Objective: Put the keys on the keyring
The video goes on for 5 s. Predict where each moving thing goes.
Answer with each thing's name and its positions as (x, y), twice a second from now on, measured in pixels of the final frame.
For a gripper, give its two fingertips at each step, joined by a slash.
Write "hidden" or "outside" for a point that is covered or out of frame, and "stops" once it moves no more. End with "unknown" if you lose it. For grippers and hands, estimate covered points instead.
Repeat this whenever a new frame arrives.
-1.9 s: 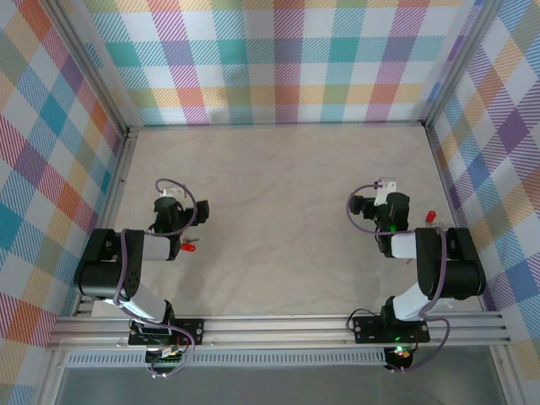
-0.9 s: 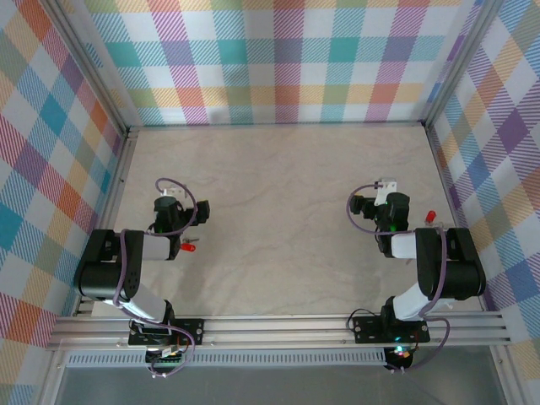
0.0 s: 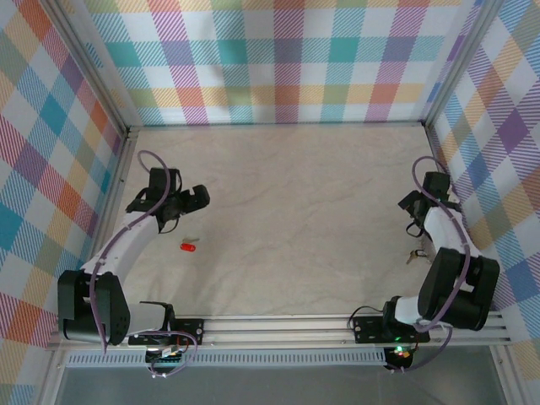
large metal keyring with tagged keys: (440, 244) (440, 244) (432, 241) (397, 235) (371, 232) (367, 231) (358, 231) (305, 241) (281, 246) (256, 251) (256, 251)
robot's left gripper: (175, 206)/(202, 196) (189, 207)/(217, 202) (187, 208)/(216, 203) (186, 208)/(215, 203) (198, 209)/(226, 206) (214, 209)/(241, 210) (211, 208)/(239, 209) (209, 207)/(237, 208) (208, 206)/(236, 208) (224, 202)/(249, 205) (235, 207)/(258, 222)
robot's right gripper: (412, 206)/(434, 229) (406, 215)/(425, 237) (395, 210)/(413, 232) (347, 204)/(367, 221) (323, 211)/(347, 223) (341, 224)/(365, 235) (323, 222)/(345, 231) (270, 233)/(292, 239) (246, 231)/(270, 236) (291, 232)/(298, 238) (280, 244)/(282, 247)

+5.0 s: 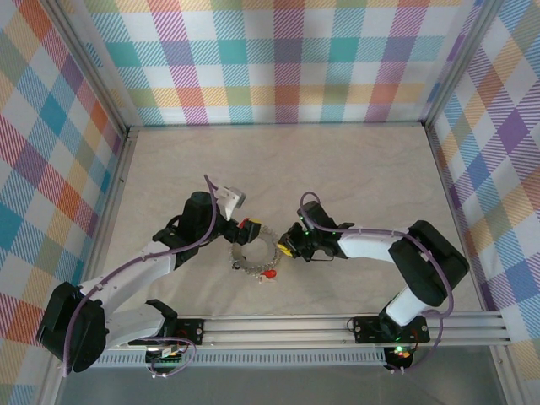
robot's left gripper: (234, 207)/(258, 222) (228, 208)/(253, 222) (227, 210)/(252, 224) (227, 212)/(252, 226) (227, 212)/(252, 226) (227, 212)/(252, 226) (233, 211)/(256, 228) (223, 209)/(246, 215) (218, 209)/(241, 212) stops
robot's right gripper: (280, 244)/(282, 247) (283, 249)/(285, 251) (279, 248)/(282, 252) (278, 249)/(281, 253) (277, 251)/(280, 256) (282, 249)/(285, 254) (283, 225)/(294, 233) (289, 262)/(299, 257) (280, 263)/(289, 255) (274, 257)/(282, 250) (276, 254)/(283, 248)

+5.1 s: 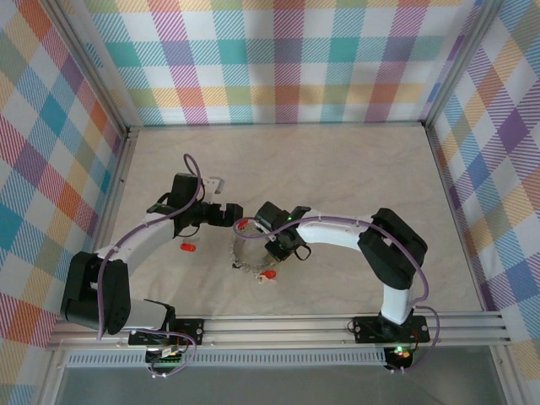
robot's left gripper: (217, 210)/(240, 213) (217, 210)/(240, 213) (219, 208)/(242, 214) (236, 212)/(254, 223) (231, 215)/(251, 223) (228, 216)/(248, 223) stops
robot's right gripper: (277, 253)/(283, 247) (280, 247)/(285, 242) (280, 245)/(286, 239) (291, 254)/(295, 246) (288, 258)/(287, 251) (283, 254)/(282, 247) (281, 250)/(280, 245) (282, 237)/(282, 233) (285, 244)/(285, 239) stops

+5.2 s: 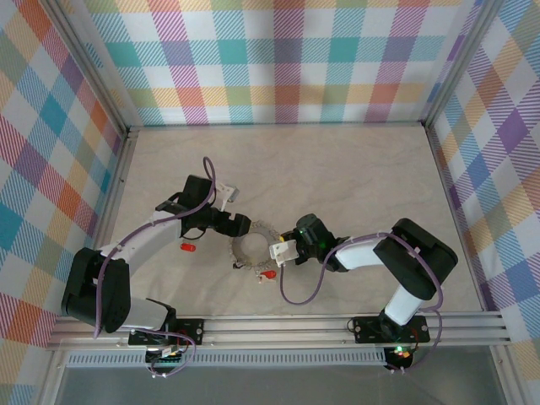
large metal keyring with tagged keys: (256, 246) (254, 245) (252, 245) (252, 244) (268, 235) (283, 240) (281, 248) (283, 249) (284, 251) (284, 253) (286, 257)
robot's left gripper: (227, 217)/(248, 225) (227, 217)/(247, 225) (227, 217)/(248, 225) (229, 218)/(249, 226) (242, 208)/(252, 220) (267, 227)/(270, 240) (274, 233)/(276, 243) (278, 236)/(280, 246) (279, 232)/(281, 241) (280, 235)/(281, 240) (282, 238)/(283, 243)
robot's right gripper: (282, 244)/(281, 239) (279, 242)/(279, 240) (278, 240)/(277, 238) (278, 236)/(278, 236) (282, 223)/(282, 223) (285, 233)/(285, 233) (286, 235)/(286, 235) (285, 237)/(285, 237) stops

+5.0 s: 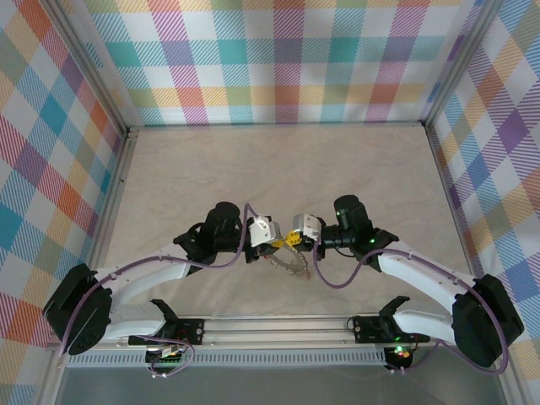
large metal keyring with tagged keys: (286, 256) (287, 264) (286, 264) (285, 263) (284, 262) (290, 237) (292, 241) (294, 247) (294, 250) stops
robot's left gripper: (282, 238)/(283, 243) (284, 245)/(284, 245) (285, 244)/(285, 244) (286, 246)/(286, 246) (286, 245)/(286, 246) (273, 220)/(275, 231) (271, 224)/(274, 233) (287, 239)/(288, 243) (291, 236)/(291, 243) (293, 242)/(293, 246) (292, 241)/(292, 246)
robot's right gripper: (286, 240)/(286, 240) (289, 243)/(289, 242) (295, 243)/(295, 238) (295, 247)/(294, 240) (292, 246)/(291, 244) (295, 224)/(295, 224) (305, 223)/(306, 223) (300, 230)/(301, 230) (297, 237)/(297, 237) stops

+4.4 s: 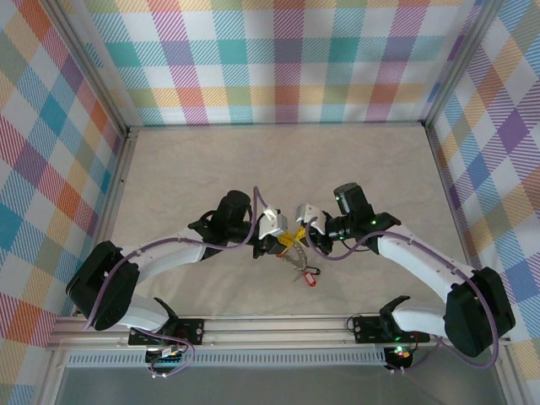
robot's left gripper: (292, 241)/(293, 245) (293, 243)/(293, 245) (288, 235)/(288, 243) (291, 238)/(291, 241) (291, 239)/(291, 239) (289, 239)/(289, 240) (289, 240)/(289, 240) (289, 240)/(289, 240) (289, 239)/(289, 239) (290, 237)/(290, 237) (283, 223)/(284, 232)

